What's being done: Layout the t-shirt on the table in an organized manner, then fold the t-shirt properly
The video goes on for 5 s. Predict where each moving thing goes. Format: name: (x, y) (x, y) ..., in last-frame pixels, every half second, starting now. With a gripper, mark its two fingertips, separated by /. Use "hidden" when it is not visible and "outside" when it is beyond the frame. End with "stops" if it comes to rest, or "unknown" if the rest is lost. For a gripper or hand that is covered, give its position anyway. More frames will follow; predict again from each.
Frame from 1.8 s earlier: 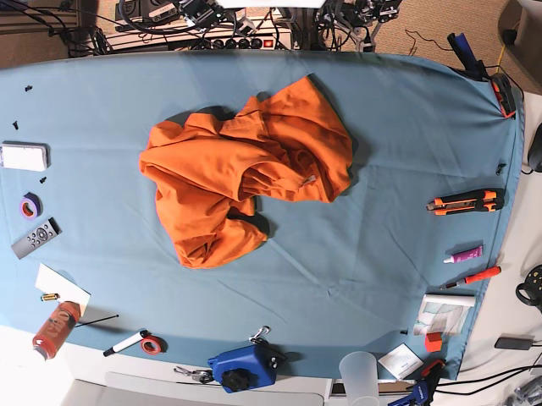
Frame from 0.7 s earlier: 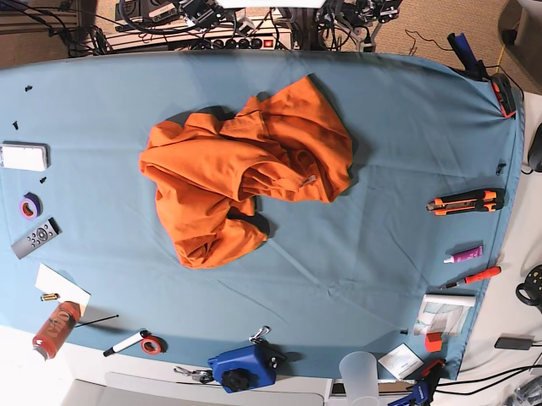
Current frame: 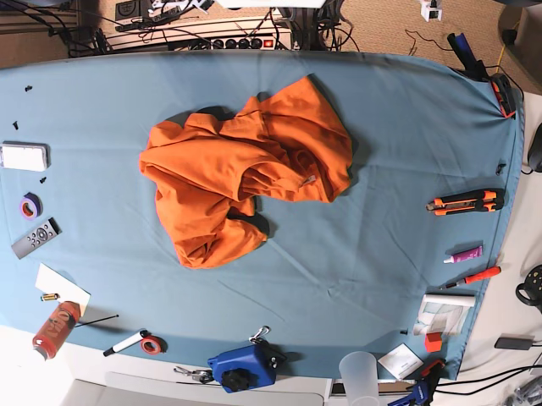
orange t-shirt: (244, 169) (244, 169) (244, 169) (244, 169) (244, 169) (244, 169) (244, 169) (245, 170) (234, 198) (222, 227) (182, 223)
robot's left gripper: outside outside (390, 3)/(389, 2) (397, 42)/(396, 42) (402, 122)/(393, 120) (392, 135)/(374, 126) (393, 140)/(374, 131) (393, 140)/(374, 131) (393, 140)/(374, 131) (367, 143)/(346, 129) (297, 169)/(275, 148)
robot's right gripper: outside outside (163, 19)/(163, 20) (126, 96)/(125, 96) (158, 167)/(158, 167) (213, 149)/(185, 166) (242, 150)/(225, 174) (244, 166)/(226, 190) (230, 208)/(229, 209) (179, 299)/(177, 300) (104, 265)/(102, 265)

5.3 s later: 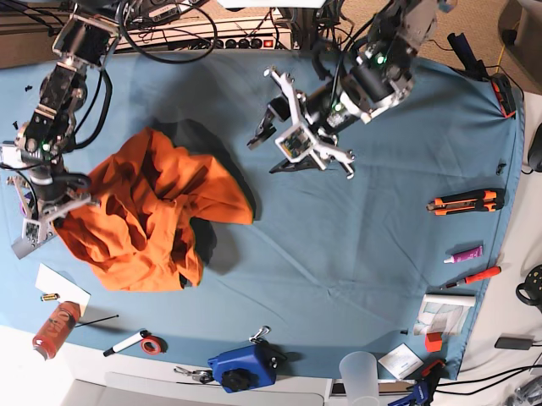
orange t-shirt: (149, 211) (151, 210) (150, 210) (150, 210) (150, 210) (151, 209) (167, 209) (218, 217) (230, 214) stops
robot's left gripper: (273, 174)/(254, 152) (251, 196)/(233, 177) (254, 207)/(234, 197) (243, 207)/(222, 199) (256, 242)/(235, 232) (239, 216)/(221, 208) (260, 237)/(258, 236) (385, 222)/(383, 222) (389, 199)/(387, 199) stops
robot's right gripper: (67, 218)/(65, 218) (68, 197)/(53, 193) (35, 188)/(20, 181) (36, 185)/(22, 179) (36, 185)/(22, 178) (36, 185)/(22, 178) (34, 190)/(19, 184) (64, 202)/(49, 200) (175, 200)/(160, 209) (185, 203)/(166, 208) (179, 194)/(178, 194)

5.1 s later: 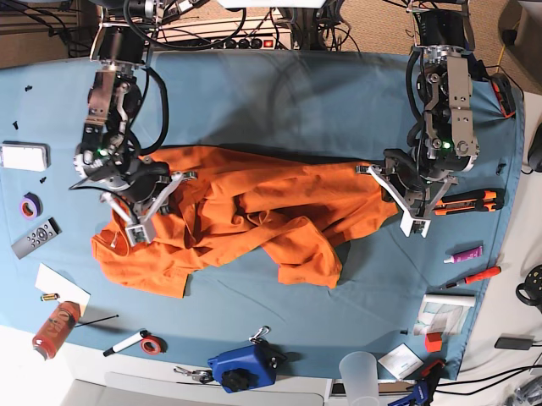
orange t-shirt: (232, 214) (221, 192) (211, 173) (210, 162) (209, 157) (209, 157) (209, 157) (209, 157) (212, 159) (219, 171) (227, 205)
robot's left gripper: (388, 203)/(386, 202) (388, 200)/(385, 199) (377, 154)/(375, 154) (383, 131)/(381, 131) (390, 122)/(374, 118) (370, 176)/(353, 155) (323, 199)/(318, 175) (321, 209)/(320, 187) (294, 208)/(294, 206) (280, 303)/(280, 302) (286, 358)/(279, 347)
robot's right gripper: (175, 200)/(174, 201) (117, 155)/(116, 155) (92, 74)/(91, 74) (86, 64)/(84, 64) (105, 69)/(96, 70) (93, 113)/(84, 114) (91, 123)/(82, 124) stops

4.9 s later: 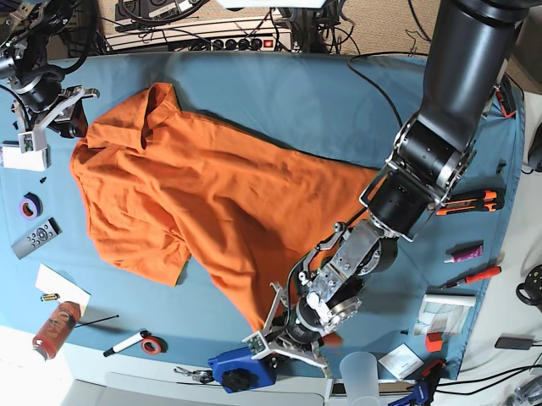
orange t-shirt: (227, 205) (227, 206) (227, 206) (227, 206) (227, 206) (227, 206) (247, 206) (263, 197) (285, 189) (291, 186) (291, 187)
robot's left gripper: (279, 358)/(278, 357) (331, 361)/(314, 345) (374, 302)/(355, 288) (417, 214)/(398, 206) (418, 198)/(401, 194) (395, 203)/(385, 202) (432, 212)/(431, 213) (443, 153)/(442, 153) (484, 163)/(483, 163) (492, 166)/(491, 166) (492, 166)/(491, 166)
robot's right gripper: (89, 125)/(79, 127) (88, 127)/(79, 128) (84, 130)/(74, 131) (84, 130)/(74, 131) (84, 130)/(74, 131) (84, 130)/(74, 131) (85, 132)/(75, 133) (102, 124)/(93, 126) (87, 88)/(69, 86) (165, 88)/(150, 89) (162, 137)/(146, 137)

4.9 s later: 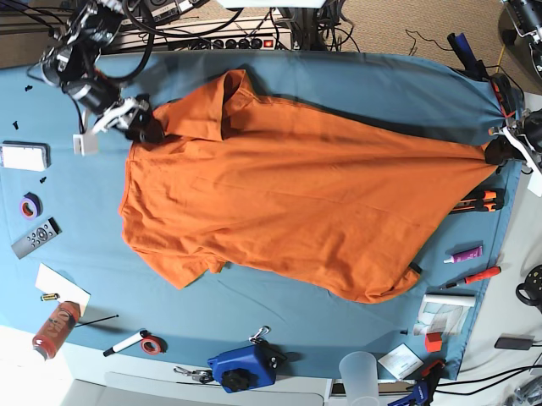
orange t-shirt: (291, 186) (291, 189) (295, 197) (300, 209) (300, 216) (298, 215) (298, 215) (298, 215) (297, 214) (287, 199) (281, 179)
robot's left gripper: (492, 166)/(491, 166) (492, 166)/(491, 166) (492, 165)/(490, 165) (489, 168)/(488, 168) (473, 152)/(472, 152) (451, 133)/(450, 133) (451, 133)/(450, 133) (451, 133)/(450, 133) (451, 133)/(450, 133) (445, 125)/(444, 125) (454, 98)/(453, 97)
robot's right gripper: (164, 131)/(149, 131) (156, 150)/(152, 150) (102, 225)/(102, 225) (125, 258)/(116, 256) (98, 253)/(95, 251) (129, 178)/(126, 175) (191, 165)/(182, 166) (205, 149)/(192, 153) (200, 146)/(199, 147) (181, 117)/(180, 117) (115, 78)/(114, 78)

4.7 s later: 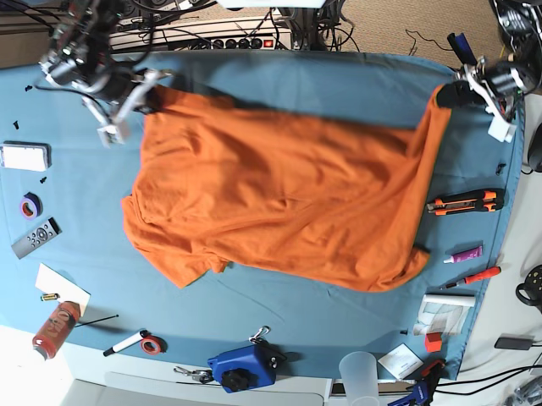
orange t-shirt: (281, 191) (281, 172) (281, 160) stops
robot's left gripper: (445, 110)/(444, 110) (463, 92)/(462, 91) (466, 84)/(465, 84) (485, 101)/(472, 97) (490, 143)/(476, 138) (445, 143)/(430, 136) (450, 165)/(435, 159) (441, 163)/(425, 158) (440, 163)/(425, 157) (439, 163)/(424, 158) (447, 210)/(431, 205)
robot's right gripper: (161, 101)/(160, 102) (115, 66)/(115, 66) (129, 60)/(128, 60) (113, 84)/(102, 89) (86, 189)/(74, 191) (118, 243)/(107, 243) (144, 221)/(142, 222) (131, 200)/(130, 201) (126, 216)/(112, 221) (136, 238)/(122, 240) (144, 226)/(141, 226)

